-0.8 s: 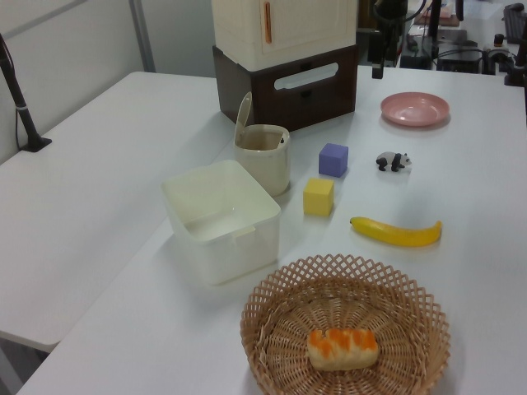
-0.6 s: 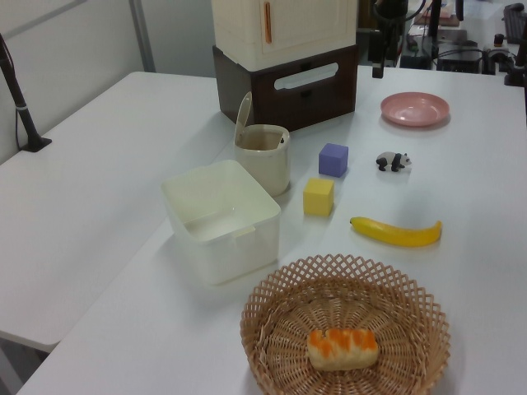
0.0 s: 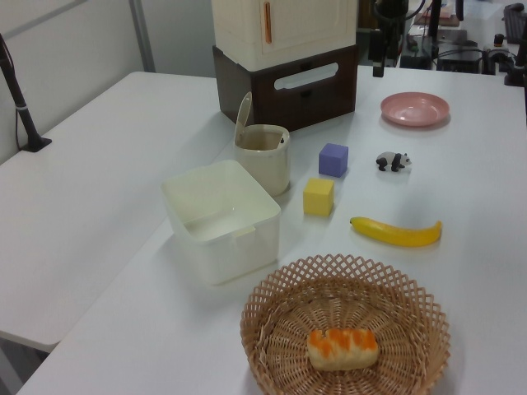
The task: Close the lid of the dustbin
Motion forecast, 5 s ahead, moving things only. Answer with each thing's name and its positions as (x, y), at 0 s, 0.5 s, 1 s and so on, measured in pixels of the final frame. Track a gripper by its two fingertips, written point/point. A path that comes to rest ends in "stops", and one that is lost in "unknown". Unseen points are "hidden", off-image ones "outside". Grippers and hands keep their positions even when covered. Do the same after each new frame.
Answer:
gripper: (392, 60)/(379, 77) (392, 60)/(379, 77) (391, 63)/(380, 77) (386, 75)/(385, 75) (384, 77)/(384, 77) (343, 74)/(342, 74) (292, 62)/(292, 62) (254, 60)/(254, 60) (240, 80)/(239, 81) (239, 85)/(239, 85) (243, 99)/(243, 99)

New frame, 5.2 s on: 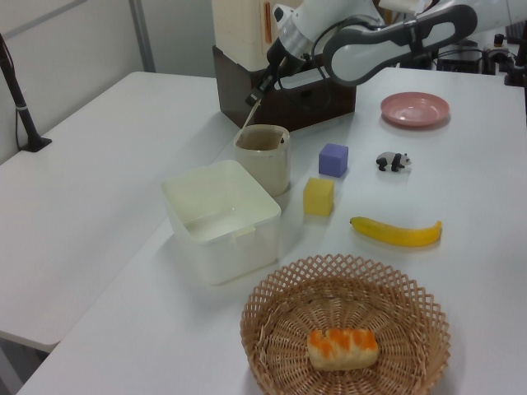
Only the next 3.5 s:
cream dustbin lid: (249, 119) (255, 128) (261, 137) stops
gripper: (250, 103)/(249, 103) (266, 115)/(266, 115) (274, 137)/(273, 137) (276, 137)/(276, 137) (304, 116)/(303, 117) (339, 87)/(339, 87) (371, 66)/(371, 66) (384, 52)/(377, 61)

